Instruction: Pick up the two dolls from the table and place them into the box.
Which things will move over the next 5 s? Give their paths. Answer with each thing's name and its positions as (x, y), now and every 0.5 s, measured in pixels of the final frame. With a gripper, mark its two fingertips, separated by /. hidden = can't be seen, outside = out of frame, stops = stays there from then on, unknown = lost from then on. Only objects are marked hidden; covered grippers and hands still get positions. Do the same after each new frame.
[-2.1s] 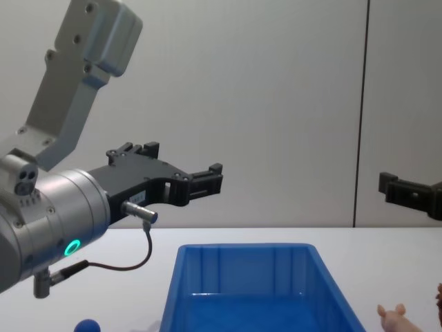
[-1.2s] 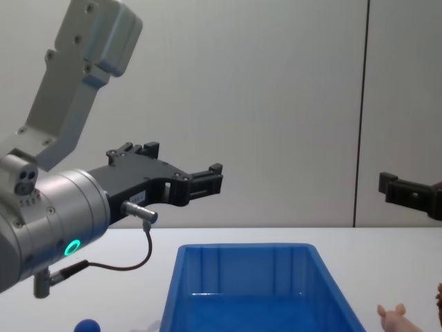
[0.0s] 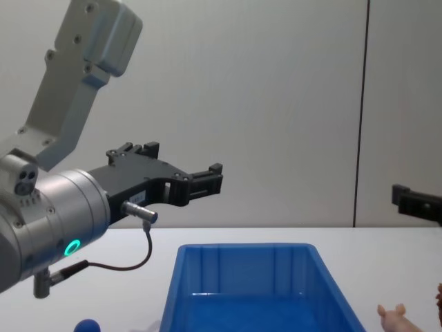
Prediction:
right gripper: (396, 195)/(441, 178) (418, 225)/(441, 207) (382, 203)/(427, 194) (350, 172)/(397, 168) (339, 148)/(385, 146) (335, 136)/(380, 135) (340, 147)/(383, 143) (362, 180)/(402, 173) (388, 223)/(425, 212) (416, 271)/(441, 255) outside

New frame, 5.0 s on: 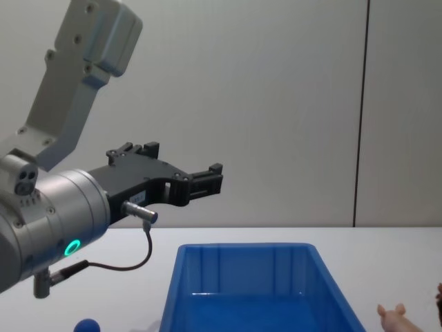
brown toy lion: (440, 306) (440, 306) (440, 306) (439, 276) (437, 237) (393, 215) (323, 238) (255, 295) (228, 311) stops
right gripper: outside (437, 331)/(441, 315) outside outside (434, 268)/(441, 261) (382, 240)/(399, 235) (318, 233)/(341, 228) (271, 243)/(306, 236) (272, 247)/(318, 237) (305, 242)/(357, 229) (350, 268)/(406, 254)

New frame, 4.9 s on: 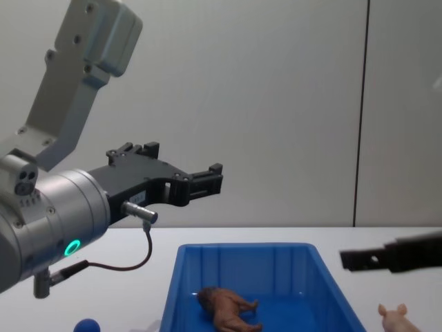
pink toy pig: (399, 324) (399, 324) (399, 324) (398, 324) (395, 324) (403, 321) (396, 279) (349, 288) (292, 312) (290, 313) (288, 314)
right gripper: (344, 260)/(399, 246) (374, 299)/(433, 283) (377, 322)/(438, 305) (377, 331)/(431, 321) (384, 331)/(420, 330) (391, 331)/(414, 331) (381, 293)/(401, 288) (337, 259)/(362, 251) (286, 229)/(317, 220) (309, 228)/(350, 217) (332, 228)/(384, 215)

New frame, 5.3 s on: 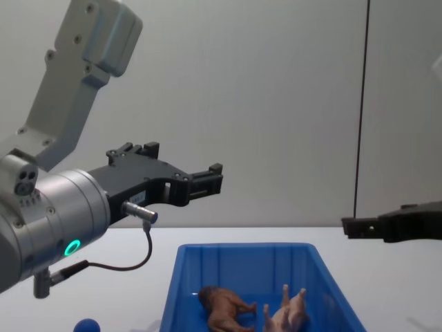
blue rounded toy: (87, 327) (87, 327) (87, 327) (87, 327) (87, 327) (87, 327) hidden hidden (97, 325) (113, 274) (168, 233)
left gripper: (154, 150)/(218, 178) (135, 159)/(199, 186) (114, 178)/(179, 203) (91, 214)/(155, 236) (68, 249)/(131, 268) (56, 280)/(114, 297) (62, 303)/(110, 318) (72, 312)/(106, 323) (85, 310)/(104, 317) (103, 253)/(120, 258) (156, 212)/(173, 216)
right gripper: (346, 228)/(404, 213) (355, 226)/(415, 211) (361, 225)/(422, 210) stops

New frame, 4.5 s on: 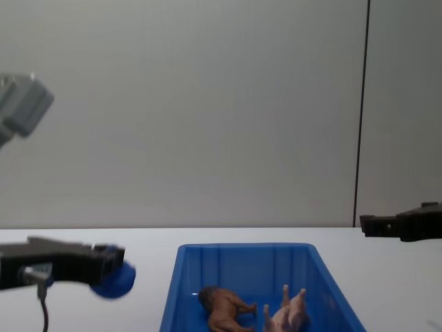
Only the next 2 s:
blue rounded toy: (113, 274) (168, 233) (214, 226) (221, 330) (212, 329)
left gripper: (103, 253)/(120, 258) (156, 212)/(173, 216) (205, 176)/(224, 181) (228, 161)/(267, 171) (227, 156)/(285, 170)

